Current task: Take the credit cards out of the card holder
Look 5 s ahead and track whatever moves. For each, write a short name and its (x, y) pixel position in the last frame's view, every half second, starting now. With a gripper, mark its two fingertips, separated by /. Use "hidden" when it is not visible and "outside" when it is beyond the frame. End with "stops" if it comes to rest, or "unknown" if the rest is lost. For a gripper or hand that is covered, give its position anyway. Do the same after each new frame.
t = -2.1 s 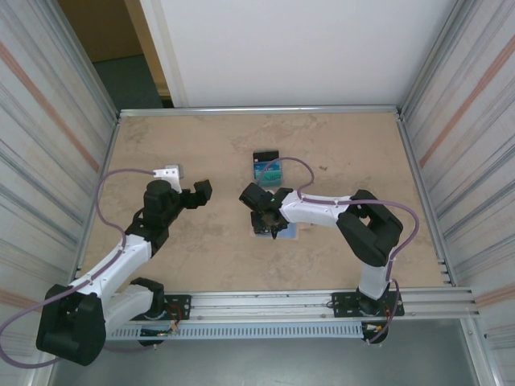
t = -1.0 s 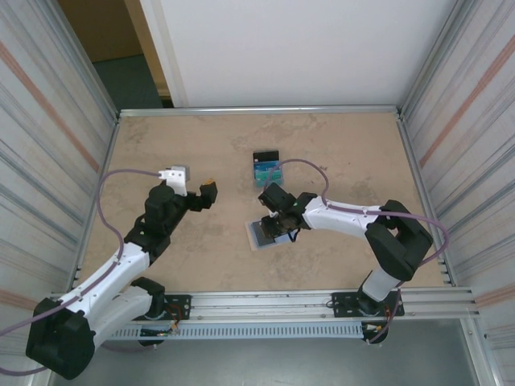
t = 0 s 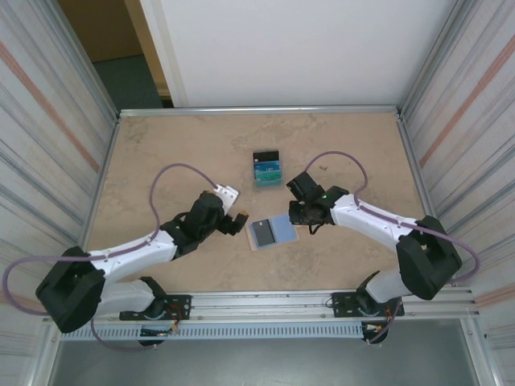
black credit card: (262, 232) (263, 231) (265, 230) (265, 230) (265, 229) (265, 229) (267, 229) (269, 228) (270, 228) (272, 228) (275, 228)
robot's left gripper: (219, 195)/(244, 210) (233, 207)/(255, 224) (234, 207)/(256, 224) (234, 206)/(256, 223) (234, 205)/(256, 223) (234, 205)/(256, 222) (234, 204)/(255, 222) (237, 199)/(260, 215) (239, 203)/(263, 217) (243, 207)/(266, 222) (241, 207)/(265, 222)
robot's right gripper: (295, 214)/(300, 214) (281, 216)/(284, 217) (273, 223)/(278, 224) (272, 223)/(275, 224) (272, 224)/(273, 225) (273, 223)/(273, 223) (276, 223)/(276, 223) (278, 225)/(278, 225) (279, 225)/(279, 225) (279, 224)/(280, 224) (284, 224)/(285, 224)

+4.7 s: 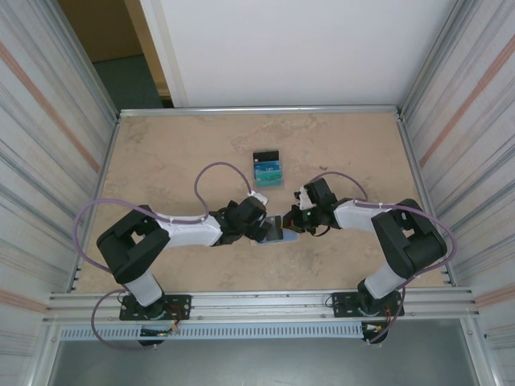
black credit card: (274, 228) (275, 228) (273, 227) (272, 227) (273, 226) (283, 224) (291, 219) (295, 211) (280, 211) (269, 212) (264, 211)
robot's left gripper: (242, 207)/(265, 222) (241, 207)/(264, 222) (241, 207)/(264, 223) (241, 207)/(264, 223) (241, 206)/(263, 222) (239, 207)/(262, 223) (235, 194)/(261, 209) (229, 178)/(255, 193) (242, 173)/(257, 197) (257, 190)/(259, 208) (263, 210)/(263, 210)
robot's right gripper: (282, 224)/(282, 224) (283, 223)/(284, 224) (277, 222)/(280, 223) (275, 222)/(276, 223) (278, 223)/(278, 223) (289, 220)/(289, 220) (297, 213)/(297, 213) (299, 207)/(299, 207) (286, 206)/(286, 206) (272, 206)/(272, 206) (267, 209)/(268, 208)

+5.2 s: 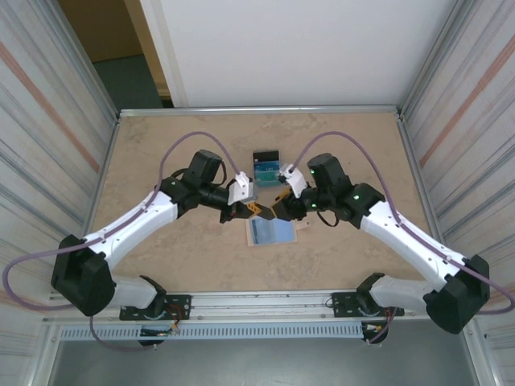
black credit card: (262, 211) (261, 195) (261, 191) (262, 193) (263, 200) (263, 207) (262, 204) (262, 174) (265, 156) stops
robot's left gripper: (262, 209)/(262, 209) (254, 196)/(254, 196) (260, 185)/(260, 185) (260, 186)/(263, 191) (252, 175)/(258, 194) (260, 191)/(262, 206) (262, 203)/(262, 203) (257, 170)/(257, 170) (267, 149)/(267, 149) (268, 148)/(268, 148) (266, 152)/(266, 152)
robot's right gripper: (271, 205)/(277, 198) (280, 194)/(288, 188) (270, 191)/(275, 185) (269, 192)/(269, 191) (270, 203)/(270, 203) (267, 210)/(267, 209) (266, 211)/(269, 204) (278, 194)/(293, 185) (293, 182)/(318, 177) (305, 179)/(332, 176) (308, 180)/(335, 177)

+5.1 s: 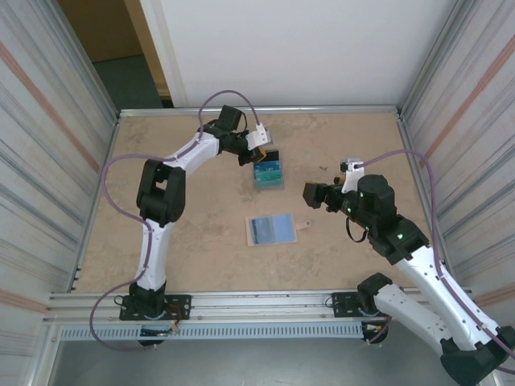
robot's left gripper: (266, 152)/(266, 153) (267, 150)/(268, 152) (267, 148)/(268, 151) (242, 138)/(258, 159) (211, 173)/(237, 187) (192, 196)/(222, 200) (186, 202)/(215, 203) (185, 202)/(214, 202) (185, 202)/(214, 203) (184, 201)/(214, 202) (200, 194)/(228, 203)
robot's right gripper: (308, 180)/(335, 178) (307, 181)/(334, 179) (305, 182)/(331, 180) (299, 189)/(322, 187) (284, 203)/(302, 200) (265, 221)/(277, 218) (256, 228)/(268, 224) (254, 233)/(266, 229) (256, 234)/(265, 231) (259, 233)/(264, 231) (265, 229)/(267, 228)

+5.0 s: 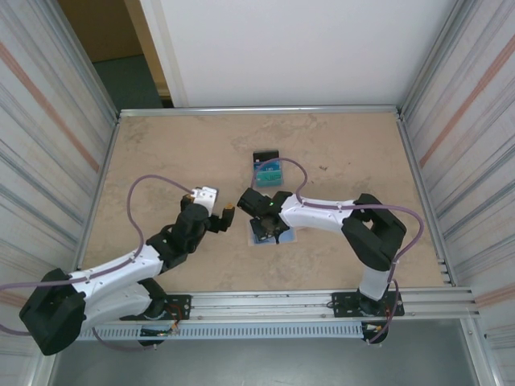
robot's left gripper: (200, 194)/(229, 203) (213, 187)/(240, 200) (217, 188)/(243, 202) (217, 187)/(244, 201) (233, 193)/(256, 212) (237, 203)/(258, 223) (231, 204)/(254, 221) (226, 211)/(249, 227) (228, 214)/(251, 229) (228, 217)/(252, 232) (228, 211)/(252, 225)
robot's right gripper: (265, 228)/(267, 227) (274, 226)/(279, 224) (285, 226)/(291, 226) (296, 221)/(302, 222) (312, 212)/(319, 215) (292, 216)/(298, 217) (272, 221)/(277, 222) (269, 226)/(274, 227) (268, 228)/(273, 229) (268, 229)/(272, 230) (270, 224)/(274, 225)

